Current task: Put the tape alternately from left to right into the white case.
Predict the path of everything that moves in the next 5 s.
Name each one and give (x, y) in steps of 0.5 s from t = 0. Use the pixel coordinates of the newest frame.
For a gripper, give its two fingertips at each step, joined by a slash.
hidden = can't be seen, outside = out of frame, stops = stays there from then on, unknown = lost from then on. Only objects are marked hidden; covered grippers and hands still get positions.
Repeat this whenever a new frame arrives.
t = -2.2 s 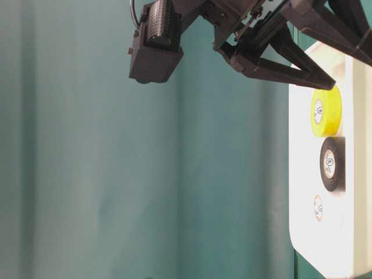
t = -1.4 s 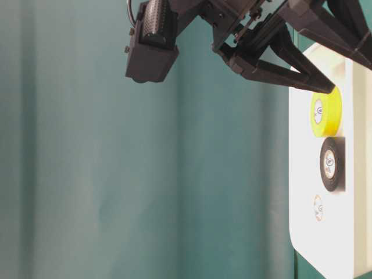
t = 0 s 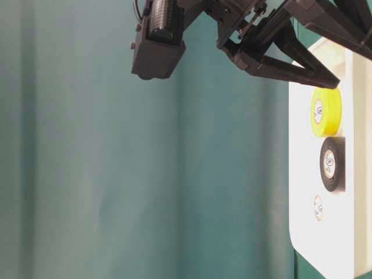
teal tape roll: hidden hidden hidden hidden hidden (335, 256) (310, 230) (320, 224) (342, 228) (344, 225) (344, 225)
left gripper: outside outside outside outside outside (314, 248)/(323, 256) (293, 228)/(301, 230) (298, 223)/(307, 224) (310, 228)/(321, 228) (305, 227)/(320, 225) (298, 225)/(320, 225)
right gripper: (338, 84)/(371, 59) (338, 84)/(371, 59) (340, 81)/(371, 55) (343, 79)/(371, 51) stops

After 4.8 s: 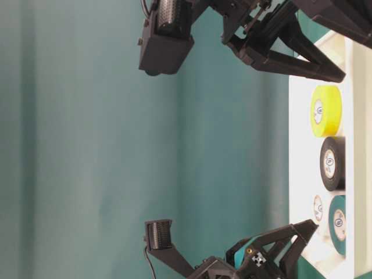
left gripper: (299, 228)/(317, 224) (297, 221)/(323, 227) (324, 229)/(363, 253) (333, 233)/(369, 261) (337, 236)/(371, 264) stops
right gripper: (344, 78)/(371, 50) (344, 77)/(371, 49) (346, 76)/(371, 47) (351, 69)/(371, 36) (365, 49)/(371, 10) (371, 32)/(371, 0) (371, 32)/(371, 0) (371, 38)/(371, 4) (371, 35)/(371, 20) (371, 33)/(371, 22) (359, 42)/(362, 33)

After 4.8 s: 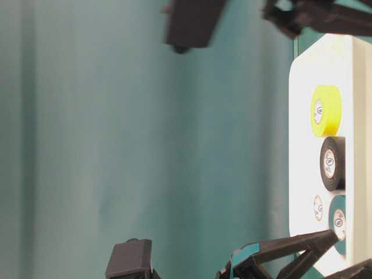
red tape roll: hidden hidden (340, 61) (318, 75) (312, 82) (326, 90) (343, 99) stops
right gripper: (371, 32)/(371, 23) (344, 54)/(351, 45) (317, 76)/(330, 67) (299, 82)/(310, 78) (294, 86)/(305, 84) (288, 88)/(307, 87) (283, 90)/(311, 90) (287, 91)/(316, 90) (297, 97)/(331, 92) (313, 100)/(353, 86) (329, 96)/(371, 77)

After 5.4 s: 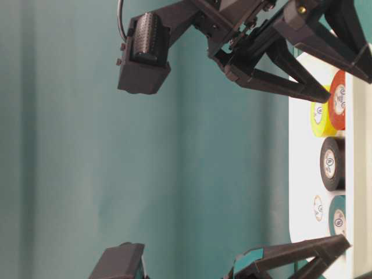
blue tape roll: hidden hidden hidden hidden hidden hidden hidden (359, 197) (322, 185) (296, 170) (295, 164)
left gripper: (349, 242)/(371, 274) (371, 259)/(371, 278) (371, 239)/(371, 267) (371, 227)/(371, 247) (371, 229)/(371, 245) (371, 231)/(371, 243) (371, 227)/(371, 235) (355, 203)/(357, 209) (304, 186)/(313, 186) (284, 174)/(292, 173) (284, 168)/(292, 167)
right gripper: (328, 99)/(371, 80) (328, 99)/(371, 80) (328, 99)/(371, 80) (334, 94)/(371, 72) (334, 93)/(371, 72) (334, 93)/(371, 71) (334, 93)/(371, 71) (334, 93)/(371, 71) (334, 93)/(371, 71) (335, 92)/(371, 70) (338, 90)/(371, 66)

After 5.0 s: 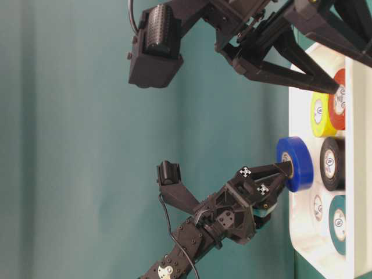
blue tape roll: (295, 164) (309, 159) (312, 158) stops
left gripper: (284, 168)/(292, 167) (290, 180)/(300, 165) (294, 186)/(305, 170) (317, 186)/(330, 181) (328, 198)/(357, 203) (347, 209)/(371, 220) (343, 221)/(364, 234) (317, 232)/(343, 246) outside outside outside
right gripper: (338, 90)/(371, 66) (338, 90)/(371, 66) (338, 90)/(371, 66) (338, 90)/(371, 66) (339, 89)/(371, 65) (339, 88)/(371, 64) (330, 83)/(365, 58) (306, 69)/(348, 44) (290, 48)/(328, 22) (276, 27)/(310, 4) (271, 13)/(305, 0)

